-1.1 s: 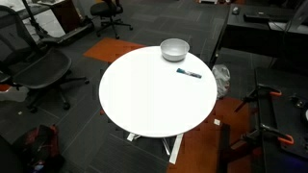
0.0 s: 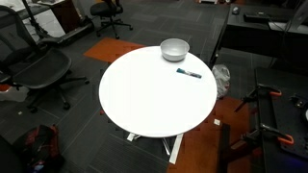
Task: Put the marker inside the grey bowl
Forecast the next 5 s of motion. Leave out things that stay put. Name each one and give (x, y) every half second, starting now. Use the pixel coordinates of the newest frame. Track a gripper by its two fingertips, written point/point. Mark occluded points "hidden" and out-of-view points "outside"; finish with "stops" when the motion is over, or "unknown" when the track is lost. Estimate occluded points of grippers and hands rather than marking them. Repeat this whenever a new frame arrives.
gripper: outside/(263, 2) (235, 4)/(235, 17) (230, 22)/(228, 35) (221, 36)/(219, 49) (212, 47)/(208, 60) (204, 53)/(200, 64) (200, 58)/(196, 69) (196, 62)/(191, 74) (194, 65)/(189, 76) (192, 68)/(189, 77) (190, 72)/(189, 74)

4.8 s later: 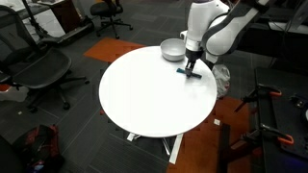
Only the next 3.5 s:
teal-capped marker: (189, 74) (187, 64) (185, 54) (184, 44) (185, 32) (180, 35) (174, 48) (172, 52)
gripper: (191, 70)/(189, 76) (188, 70)/(188, 73) (185, 58)/(184, 60) (185, 43)/(184, 45) (186, 32)/(184, 34) (180, 35)/(179, 37) (179, 37)/(175, 41) (180, 33)/(172, 41)

